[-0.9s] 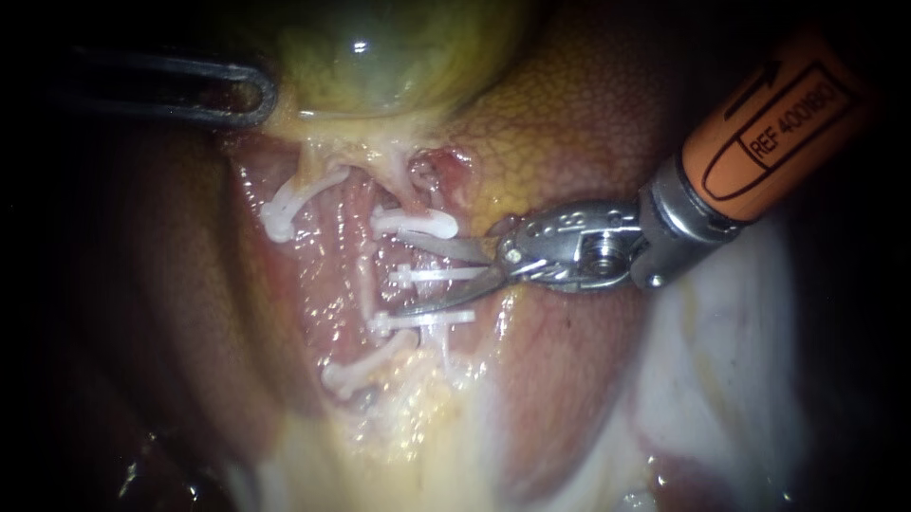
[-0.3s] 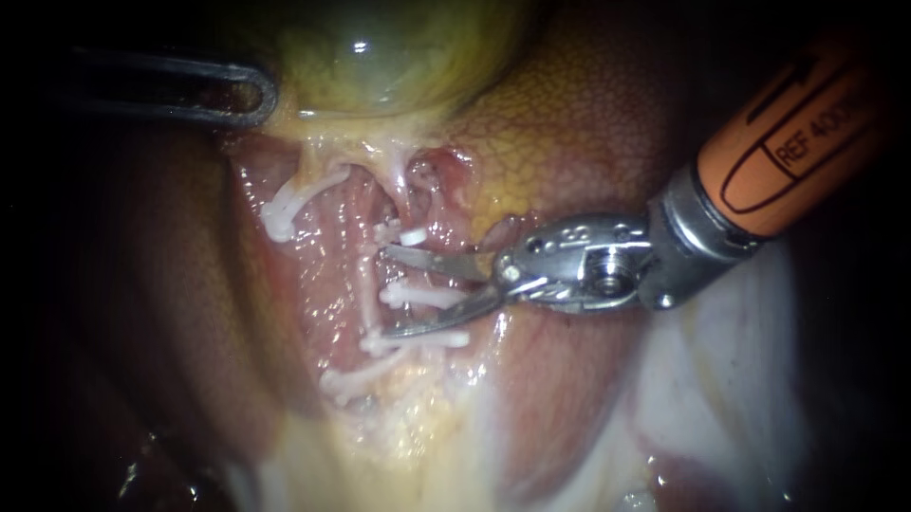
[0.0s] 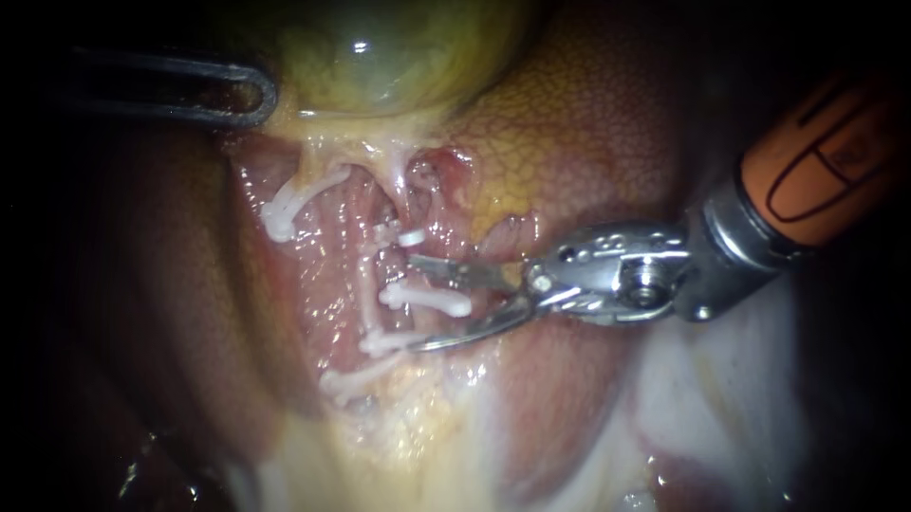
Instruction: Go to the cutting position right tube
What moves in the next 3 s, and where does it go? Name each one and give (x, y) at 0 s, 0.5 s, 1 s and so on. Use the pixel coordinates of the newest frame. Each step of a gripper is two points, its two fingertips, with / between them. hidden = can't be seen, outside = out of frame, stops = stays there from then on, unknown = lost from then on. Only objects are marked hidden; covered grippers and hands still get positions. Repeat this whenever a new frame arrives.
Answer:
right gripper: (408, 259)/(406, 348) (451, 236)/(454, 310) (430, 235)/(430, 293) (384, 247)/(399, 306) (338, 259)/(368, 319) (316, 257)/(357, 321) (303, 253)/(352, 320)

